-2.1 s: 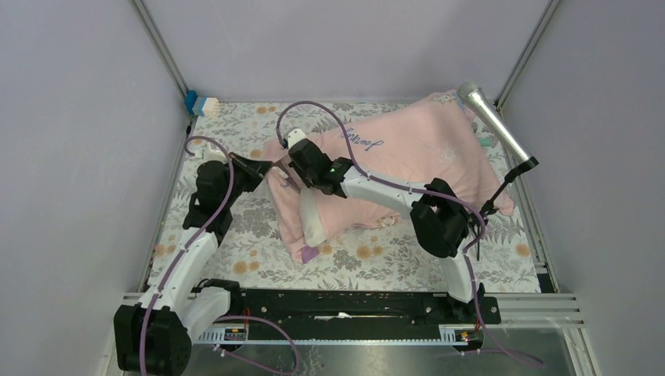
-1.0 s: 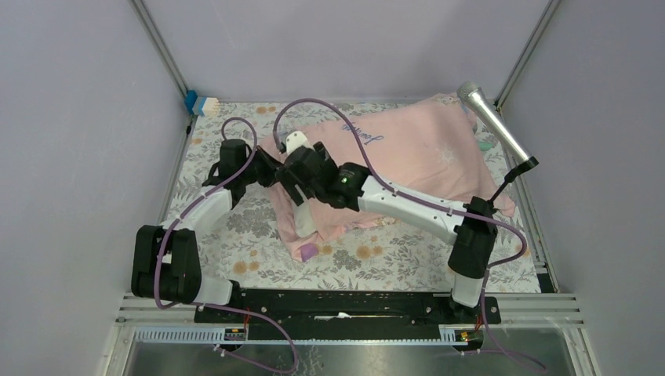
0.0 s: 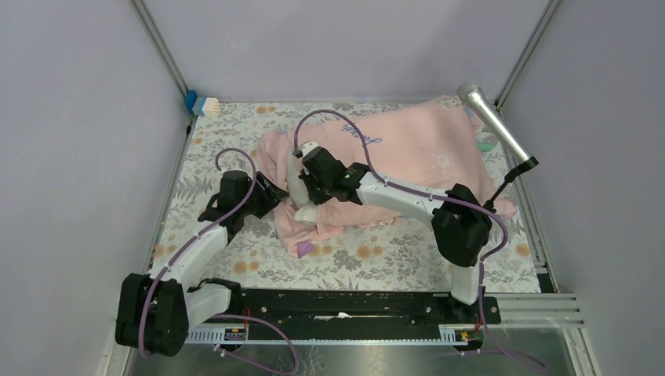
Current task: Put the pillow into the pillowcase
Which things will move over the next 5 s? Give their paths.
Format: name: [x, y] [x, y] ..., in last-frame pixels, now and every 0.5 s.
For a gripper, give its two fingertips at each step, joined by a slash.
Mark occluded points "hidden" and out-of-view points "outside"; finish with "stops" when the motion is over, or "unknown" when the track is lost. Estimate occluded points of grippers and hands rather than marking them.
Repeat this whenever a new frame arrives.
pink pillowcase: [383, 171] [383, 171] [382, 171] [375, 169] [371, 168] [371, 168] [371, 168] [370, 168] [367, 169] stops
robot's left gripper: [277, 203]/[287, 194] [276, 206]/[283, 200] [282, 194]/[284, 193] [278, 193]/[279, 192] [290, 191]/[290, 190] [286, 185]/[287, 185] [275, 189]/[276, 188] [274, 188]/[275, 187] [278, 179]/[279, 179] [291, 142]/[291, 141] [319, 193]/[319, 192]
robot's right gripper: [312, 196]/[312, 196] [312, 196]/[312, 196] [311, 196]/[311, 196] [306, 177]/[306, 177] [299, 184]/[299, 184] [299, 167]/[312, 164] [278, 177]/[296, 169] [292, 173]/[302, 168] [301, 162]/[301, 162] [317, 161]/[317, 161] [296, 146]/[296, 146]

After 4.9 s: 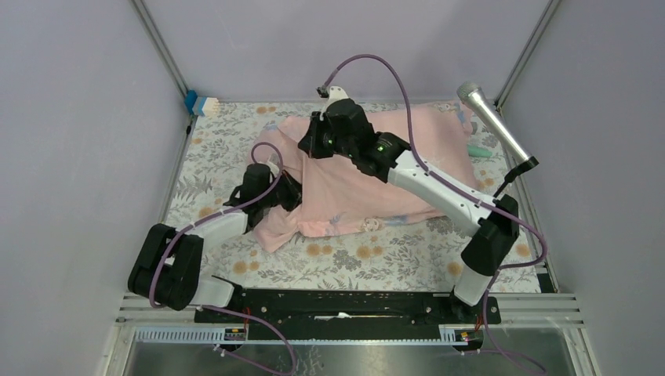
robot's left gripper: [318, 195]/[318, 194] [304, 188]/[310, 183] [266, 158]/[277, 148] [281, 149]/[290, 141] [291, 150]/[295, 148] [287, 153]/[289, 152] [285, 155]/[292, 152] [303, 146]/[304, 145] [316, 156]/[316, 155] [315, 141]/[317, 138] [299, 150]/[307, 140]
robot's right gripper: [300, 145]/[300, 145] [298, 157]/[298, 157] [302, 147]/[302, 147] [305, 147]/[305, 147] [316, 147]/[316, 147] [316, 146]/[316, 146] [311, 143]/[311, 143] [301, 146]/[301, 146] [294, 144]/[294, 144] stops

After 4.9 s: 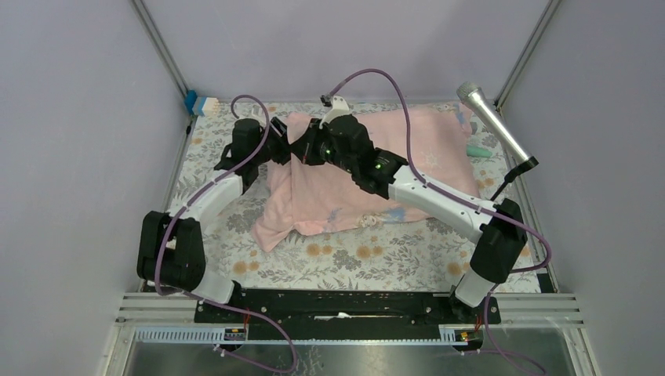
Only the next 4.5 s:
pink pillowcase: [367, 171] [362, 171] [356, 172] [354, 172] [345, 168] [339, 165] stops
robot's left gripper: [301, 148]/[309, 138] [262, 161]/[274, 151] [241, 145]/[259, 131] [276, 132]/[289, 125] [270, 113]/[271, 112] [227, 107]/[235, 100] [245, 105]/[272, 91] [286, 167]/[316, 163] [275, 173]/[306, 170] [274, 176]/[305, 174]
robot's right gripper: [290, 147]/[290, 147] [280, 143]/[280, 143] [267, 167]/[292, 164] [315, 153]/[344, 150] [335, 182]/[363, 178] [330, 182]/[358, 177] [333, 166]/[362, 162] [335, 172]/[363, 170] [345, 175]/[372, 172] [347, 172]/[374, 171]

